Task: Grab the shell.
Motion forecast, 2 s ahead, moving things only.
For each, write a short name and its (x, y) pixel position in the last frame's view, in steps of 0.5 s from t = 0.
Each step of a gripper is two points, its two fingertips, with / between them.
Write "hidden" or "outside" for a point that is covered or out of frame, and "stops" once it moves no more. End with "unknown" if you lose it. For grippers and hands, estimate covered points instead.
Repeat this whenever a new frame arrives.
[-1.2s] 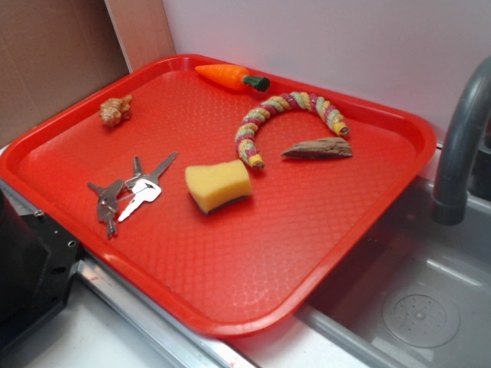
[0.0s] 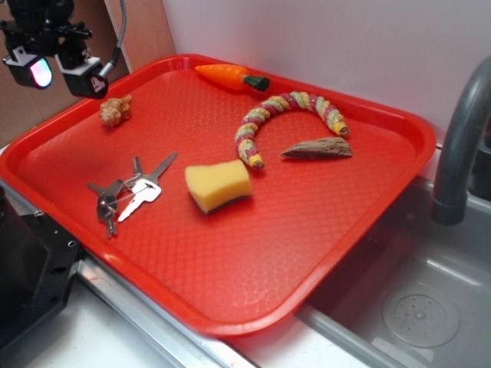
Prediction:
tan spiral seashell: (116, 110) (116, 110) (116, 110) (103, 88) (75, 30)
robot's right gripper: (47, 84)/(92, 92) (69, 102)/(111, 107) (103, 113)/(137, 119) (106, 109)/(133, 115) (77, 35)/(106, 46)

